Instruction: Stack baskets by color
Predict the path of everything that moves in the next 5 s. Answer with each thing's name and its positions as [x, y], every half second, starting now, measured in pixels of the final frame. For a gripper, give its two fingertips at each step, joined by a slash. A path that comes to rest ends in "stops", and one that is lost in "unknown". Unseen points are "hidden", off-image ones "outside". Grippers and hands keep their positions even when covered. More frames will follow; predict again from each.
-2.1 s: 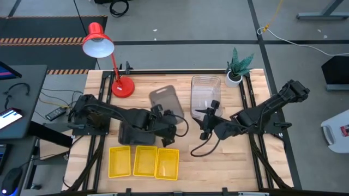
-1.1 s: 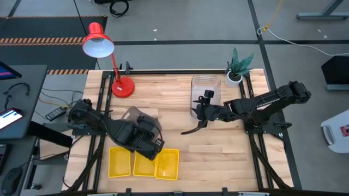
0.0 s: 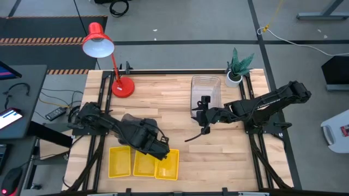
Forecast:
translucent gray basket: [136, 131] [137, 129] [134, 129] [127, 128] [129, 126] [132, 129] [134, 130] [136, 132] stops
robot's left gripper: [153, 136]/[153, 136] [154, 134]/[154, 134] [151, 134]/[151, 134] [138, 132]/[138, 132] [145, 128]/[145, 128] [148, 131]/[148, 131] [152, 133]/[152, 133] [150, 131]/[155, 133] [148, 137]/[152, 142] [152, 149]/[152, 154] [136, 163]/[136, 168]
robot's right gripper: [191, 117]/[191, 110] [193, 121]/[193, 115] [195, 123]/[195, 117] [195, 123]/[195, 117] [194, 123]/[194, 117] [195, 123]/[194, 117] [195, 127]/[194, 120] [196, 128]/[195, 121] [195, 128]/[194, 121] [192, 125]/[192, 119] [188, 120]/[188, 114]

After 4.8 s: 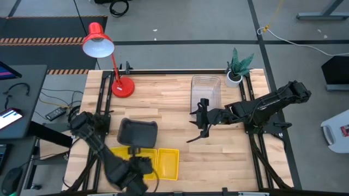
yellow basket: [120, 162] [120, 162] [120, 162] [120, 162] [120, 162] [120, 162] [119, 161] [118, 166] [129, 167] [139, 163] [140, 164]
robot's left gripper: [142, 164]/[142, 169] [131, 157]/[131, 162] [123, 161]/[123, 166] [121, 167]/[121, 173] [123, 175]/[123, 183] [123, 173]/[123, 181] [122, 174]/[123, 178] [116, 182]/[116, 183] [130, 184]/[130, 184] [142, 179]/[142, 179] [142, 178]/[142, 179]
robot's right gripper: [189, 122]/[190, 115] [187, 120]/[188, 114] [186, 118]/[188, 112] [184, 117]/[185, 111] [184, 118]/[185, 111] [183, 118]/[185, 111] [183, 118]/[185, 112] [183, 118]/[185, 112] [183, 119]/[185, 112] [183, 120]/[184, 113] [183, 122]/[184, 115]

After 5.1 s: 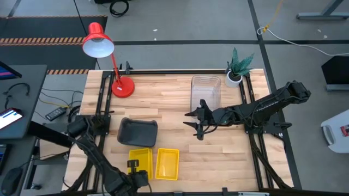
yellow basket: [167, 164] [167, 164] [167, 164] [167, 164] [167, 164] [167, 165] [165, 165] [155, 165] [145, 165] [140, 165] [139, 164]
robot's left gripper: [142, 179]/[142, 179] [142, 176]/[142, 183] [158, 170]/[158, 177] [170, 174]/[169, 180] [171, 177]/[170, 183] [169, 177]/[168, 182] [167, 179]/[167, 179] [165, 179]/[165, 179] [149, 179]/[149, 179] [144, 180]/[144, 180] [142, 179]/[142, 179]
robot's right gripper: [183, 122]/[184, 115] [183, 123]/[184, 116] [183, 123]/[184, 116] [184, 125]/[184, 118] [185, 129]/[185, 122] stops

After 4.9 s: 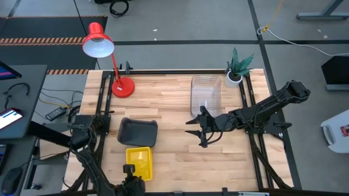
robot's left gripper: [142, 178]/[142, 178] [144, 181]/[144, 181] [143, 180]/[143, 184] [149, 171]/[149, 174] [150, 179]/[150, 179] [154, 170]/[154, 170] [159, 161]/[159, 161] [160, 162]/[160, 162] [155, 163]/[155, 163] [154, 164]/[154, 164] [169, 169]/[169, 169]
robot's right gripper: [185, 131]/[185, 124] [185, 131]/[185, 124] [185, 131]/[185, 124] [186, 132]/[186, 124] [195, 125]/[195, 118] [195, 125]/[195, 118] [195, 125]/[195, 118] [195, 126]/[195, 119] [195, 126]/[195, 119] [203, 122]/[204, 116] [213, 119]/[213, 113]

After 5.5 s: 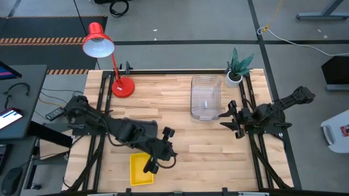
robot's left gripper: [176, 155]/[176, 155] [178, 151]/[178, 151] [183, 132]/[183, 132] [177, 111]/[177, 112] [178, 103]/[178, 104] [157, 98]/[157, 100] [134, 109]/[134, 110] [127, 115]/[126, 116] [130, 122]/[130, 124] [129, 124]/[129, 125] [129, 125]/[129, 127]
robot's right gripper: [220, 122]/[218, 116] [222, 116]/[222, 110] [221, 101]/[221, 99] [221, 98]/[222, 96] stops

